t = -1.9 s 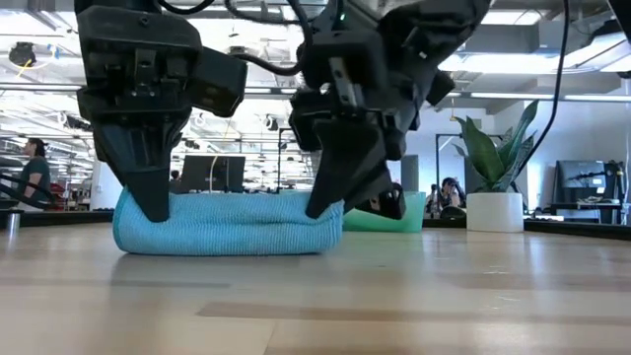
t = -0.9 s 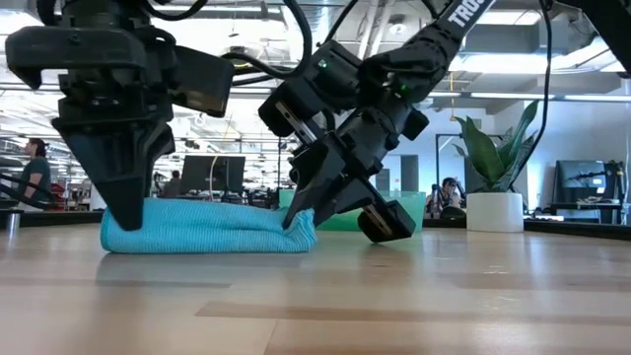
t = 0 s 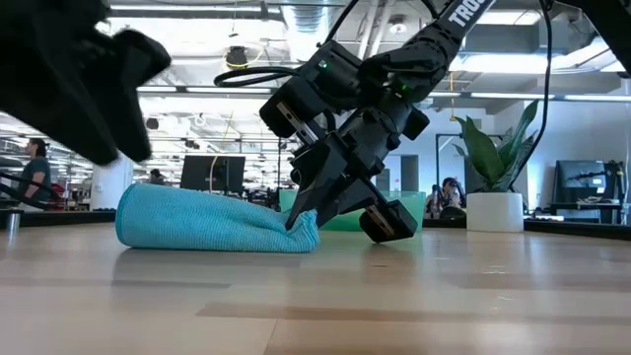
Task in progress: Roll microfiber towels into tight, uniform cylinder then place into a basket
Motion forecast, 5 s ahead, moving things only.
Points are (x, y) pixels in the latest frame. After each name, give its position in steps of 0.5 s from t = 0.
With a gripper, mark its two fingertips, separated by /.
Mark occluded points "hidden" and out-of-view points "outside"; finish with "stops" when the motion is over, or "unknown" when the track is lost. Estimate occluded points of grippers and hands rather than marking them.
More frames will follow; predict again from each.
blue microfiber towel: (213, 222) (219, 227) (219, 233) (222, 231) (224, 226) (223, 226) (221, 228) (218, 227) (216, 227) (218, 232) (216, 227)
robot's left gripper: (146, 157)/(116, 159) (169, 218)/(157, 230) (148, 255)/(137, 270) (146, 257)/(134, 272) (151, 256)/(141, 271) (155, 255)/(145, 270) (158, 253)/(149, 267) (186, 198)/(176, 213) (236, 170)/(228, 181) (202, 245)/(197, 258) (213, 157)/(211, 165)
robot's right gripper: (298, 248)/(303, 253) (297, 247)/(302, 252) (289, 243)/(300, 256) (288, 207)/(315, 248) (341, 149)/(348, 176) (279, 168)/(281, 180) (276, 213)/(285, 221) (285, 255)/(296, 261) stops

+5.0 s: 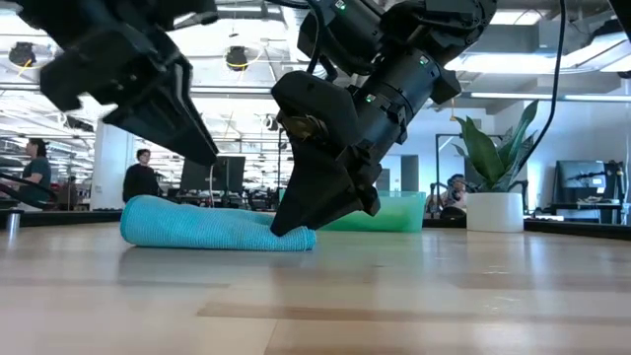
robot's left gripper: (213, 157)/(211, 165) (207, 224)/(203, 233) (193, 255)/(189, 262) (191, 258)/(187, 265) (191, 259)/(187, 265) (192, 258)/(187, 265) (191, 259)/(187, 265) (191, 259)/(186, 265) (190, 259)/(185, 266) (194, 257)/(187, 264) (189, 218)/(178, 232)
robot's right gripper: (286, 256)/(296, 262) (284, 255)/(295, 262) (279, 253)/(291, 261) (282, 230)/(298, 244) (341, 151)/(343, 163) (350, 112)/(336, 112) (318, 222)/(303, 187) (301, 249)/(294, 213) (291, 266)/(293, 235) (287, 274)/(292, 261) (282, 273)/(283, 271)

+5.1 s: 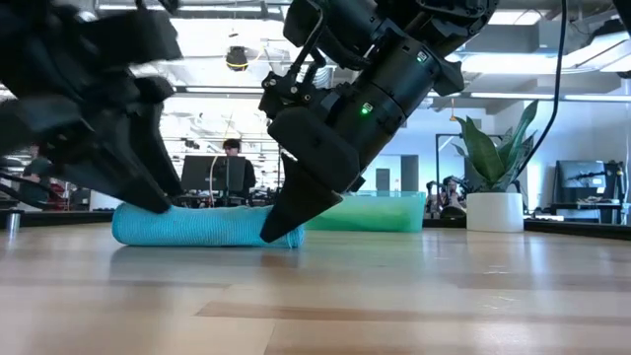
blue microfiber towel: (207, 226) (207, 226) (208, 227) (208, 229) (208, 230) (199, 216) (188, 207) (194, 214) (208, 213) (220, 216) (230, 219)
robot's left gripper: (180, 199)/(168, 214) (163, 213)/(145, 235) (150, 211)/(134, 235) (151, 221)/(137, 243) (145, 249)/(138, 260) outside outside (58, 162)/(50, 160) (82, 184)/(76, 185) (25, 210)/(18, 213) (186, 141)/(186, 141)
robot's right gripper: (279, 273)/(281, 271) (278, 272)/(281, 270) (277, 273)/(279, 271) (277, 274)/(279, 272) (280, 274)/(282, 273) (379, 235)/(374, 248) (335, 251)/(338, 260) (316, 247)/(321, 255) (321, 253)/(325, 259) (335, 260)/(340, 266) (331, 260)/(336, 266)

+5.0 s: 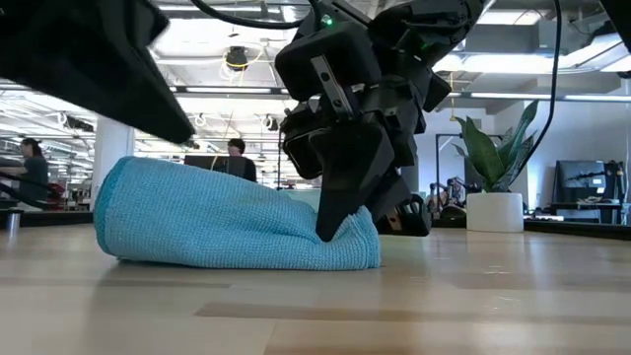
blue microfiber towel: (231, 219) (228, 227) (224, 234) (224, 234) (225, 231) (225, 234) (223, 239) (216, 240) (206, 238) (196, 236) (192, 235)
robot's left gripper: (180, 134)/(179, 134) (157, 258)/(157, 258) (152, 267)/(152, 267) (150, 271)/(150, 271) (153, 270)/(152, 270) (162, 265)/(162, 265) (167, 261)/(167, 261) (177, 176)/(177, 176) (177, 220)/(177, 220) (125, 213)/(125, 213) (114, 157)/(114, 157)
robot's right gripper: (332, 260)/(337, 266) (324, 257)/(329, 264) (306, 238)/(322, 268) (338, 185)/(349, 231) (382, 54)/(334, 112) (303, 112)/(282, 143) (293, 253)/(291, 256) (267, 272)/(273, 274) (269, 274)/(273, 277) (264, 272)/(269, 275) (263, 271)/(268, 275)

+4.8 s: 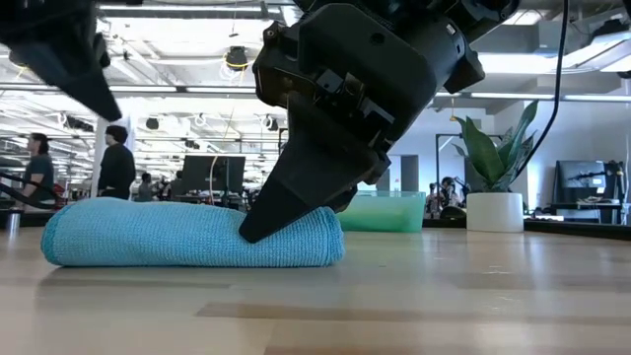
blue microfiber towel: (192, 235) (191, 235) (185, 235) (183, 236) (180, 238) (177, 240) (177, 240) (177, 239) stops
robot's left gripper: (119, 119)/(119, 119) (131, 129)/(131, 128) (187, 143)/(181, 124) (161, 185)/(157, 155) (135, 255)/(128, 225) (128, 262)/(123, 245) (127, 254)/(125, 248) (119, 265)/(117, 261) (115, 270)/(113, 267) stops
robot's right gripper: (263, 271)/(268, 275) (258, 266)/(264, 271) (253, 263)/(259, 268) (252, 261)/(259, 267) (250, 260)/(257, 266) (250, 260)/(257, 266) (243, 255)/(253, 261) (249, 235)/(255, 251) (327, 192)/(316, 209) (428, 201)/(404, 201) (480, 204)/(456, 211)

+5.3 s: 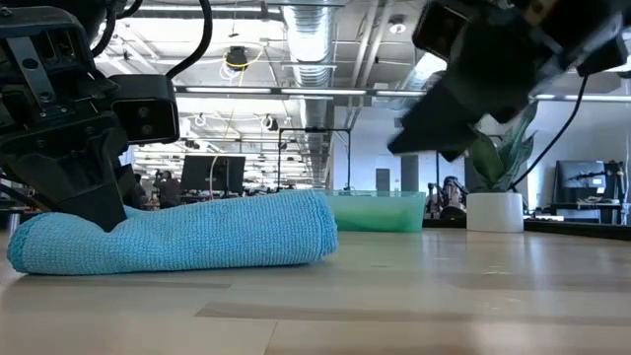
blue microfiber towel: (175, 235) (175, 235) (175, 235) (175, 235) (174, 243) (180, 242) (185, 241) (248, 210) (311, 168) (335, 154) (346, 157)
robot's left gripper: (118, 269)/(116, 265) (118, 269)/(116, 265) (119, 269)/(116, 265) (119, 269)/(117, 265) (119, 268)/(117, 265) (124, 266)/(122, 262) (141, 254)/(140, 249) (203, 222)/(202, 218) (276, 172)/(276, 170) (309, 131)/(309, 130) (321, 127)/(321, 127)
robot's right gripper: (410, 128)/(394, 154) (367, 160)/(359, 184) (309, 152)/(315, 178) (261, 175)/(271, 203) (278, 222)/(287, 250) (271, 242)/(278, 263) (280, 249)/(281, 255) (311, 191)/(310, 197) (361, 152)/(360, 155) (357, 126)/(356, 129) (358, 146)/(359, 147)

